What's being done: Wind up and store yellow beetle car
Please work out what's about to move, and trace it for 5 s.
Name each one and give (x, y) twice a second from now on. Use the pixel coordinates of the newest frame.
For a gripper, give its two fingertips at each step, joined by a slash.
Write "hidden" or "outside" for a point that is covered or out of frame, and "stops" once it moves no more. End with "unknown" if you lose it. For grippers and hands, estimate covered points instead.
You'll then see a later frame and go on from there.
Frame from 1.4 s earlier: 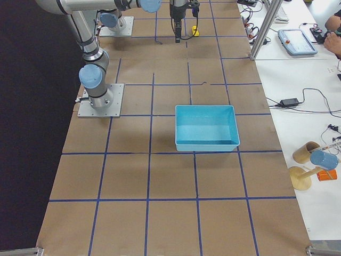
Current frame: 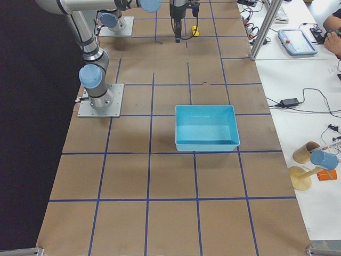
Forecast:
robot's left gripper: (195, 10)/(185, 14) (196, 16)/(185, 17) (199, 20)/(188, 21) (200, 26)/(189, 26) (199, 28)/(188, 28) (197, 28)/(186, 28) (200, 28)/(189, 28) (201, 30)/(191, 31) (200, 32)/(190, 32) (198, 31)/(193, 31) (199, 30)/(194, 30)

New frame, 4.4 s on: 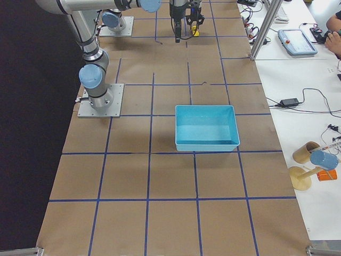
yellow beetle toy car: (196, 31) (196, 31) (196, 31) (195, 30) (195, 29) (194, 28) (194, 26) (193, 24) (193, 22) (193, 24) (196, 39)
robot's left gripper: (199, 31)/(192, 31) (199, 31)/(194, 31) (198, 31)/(194, 31) (198, 31)/(194, 31) (198, 32)/(193, 31) (197, 29)/(193, 29) (197, 27)/(193, 27) (197, 26)/(192, 26) (196, 24)/(192, 24) (196, 22)/(191, 22) (202, 16)/(193, 16)

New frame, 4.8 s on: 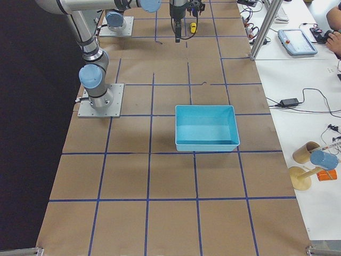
yellow beetle toy car: (193, 28) (199, 56) (204, 84) (207, 100) (208, 102) (208, 103) stops
robot's left gripper: (199, 20)/(192, 20) (203, 12)/(194, 12) (201, 8)/(191, 8) (200, 5)/(190, 7) (198, 3)/(190, 7) (198, 3)/(192, 8) (195, 1)/(192, 7) (192, 2)/(192, 8) (191, 3)/(191, 10) (190, 1)/(191, 8) outside/(188, 5)
robot's right gripper: (177, 32)/(178, 43) (177, 32)/(178, 43) (177, 32)/(178, 43) (177, 33)/(178, 43) (178, 39)/(184, 49) (184, 54)/(195, 63) (192, 73)/(207, 77) (199, 92)/(214, 92) (202, 103)/(216, 102) (201, 106)/(215, 106) (205, 107)/(212, 107)

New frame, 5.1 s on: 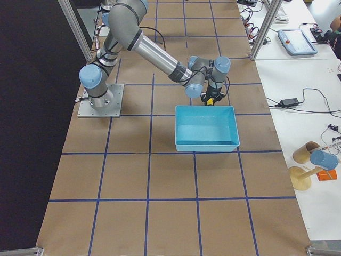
yellow beetle toy car: (210, 103) (211, 93) (207, 95) (204, 102) (201, 114) (199, 125) (199, 133) (199, 136) stops
robot's left gripper: outside/(188, 5) outside/(189, 3) outside/(186, 3) outside outside/(179, 1) stops
robot's right gripper: (205, 107)/(212, 106) (207, 95)/(214, 95) (205, 89)/(213, 91) (204, 98)/(208, 104) (199, 116)/(199, 123) (200, 125)/(200, 132) (199, 130)/(199, 136) (200, 127)/(201, 139) (201, 116)/(202, 130) (193, 79)/(196, 92) (189, 43)/(190, 54)

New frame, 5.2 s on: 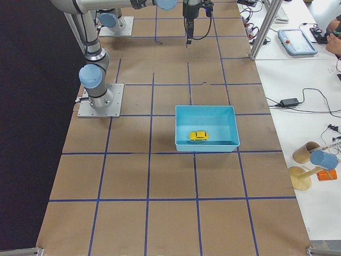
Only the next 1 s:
robot's right gripper: (189, 35)/(189, 45) (187, 29)/(186, 39) (187, 27)/(185, 37)

